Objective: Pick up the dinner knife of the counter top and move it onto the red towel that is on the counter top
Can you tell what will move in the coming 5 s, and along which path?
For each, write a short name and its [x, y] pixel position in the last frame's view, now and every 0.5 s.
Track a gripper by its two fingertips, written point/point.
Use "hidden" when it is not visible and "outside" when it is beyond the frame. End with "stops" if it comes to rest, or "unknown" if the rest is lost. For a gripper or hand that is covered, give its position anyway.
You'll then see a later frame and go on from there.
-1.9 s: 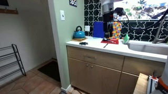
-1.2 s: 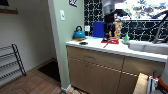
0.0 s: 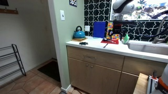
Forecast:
gripper: [121, 41]/[111, 40] [120, 42]/[111, 41] [118, 41]/[109, 40] [114, 44]/[107, 42] [112, 45]/[105, 44] [109, 45]/[103, 44] [108, 47]/[102, 45] [108, 48]/[102, 45] [108, 48]/[102, 46] [106, 47]/[104, 46] [105, 47]/[104, 46]

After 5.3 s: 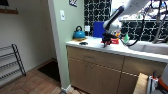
gripper: [106, 47]/[105, 46] [107, 46]/[106, 46] [108, 45]/[106, 45] [107, 46]/[106, 45] [108, 45]/[107, 45] [109, 45]/[108, 45] [107, 44]/[106, 44] [107, 44]/[106, 44] [107, 44]/[105, 44] [110, 44]/[104, 43] [111, 42]/[104, 42]

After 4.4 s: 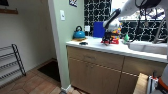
gripper: [109, 44]/[104, 44] [111, 42]/[104, 42] [111, 42]/[105, 42] [110, 42]/[104, 41] [108, 43]/[103, 42] [108, 45]/[103, 44] [108, 46]/[103, 44] [108, 46]/[103, 45] [106, 45]/[103, 45] [105, 45]/[104, 45] [105, 45]/[104, 45]

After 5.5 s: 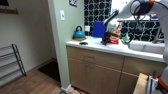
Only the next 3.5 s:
gripper: [105, 45]/[104, 45] [105, 46]/[103, 46] [103, 45]/[103, 45] [103, 45]/[103, 45] [104, 45]/[104, 45] [105, 44]/[105, 44] [106, 40]/[104, 40] [113, 34]/[108, 35]

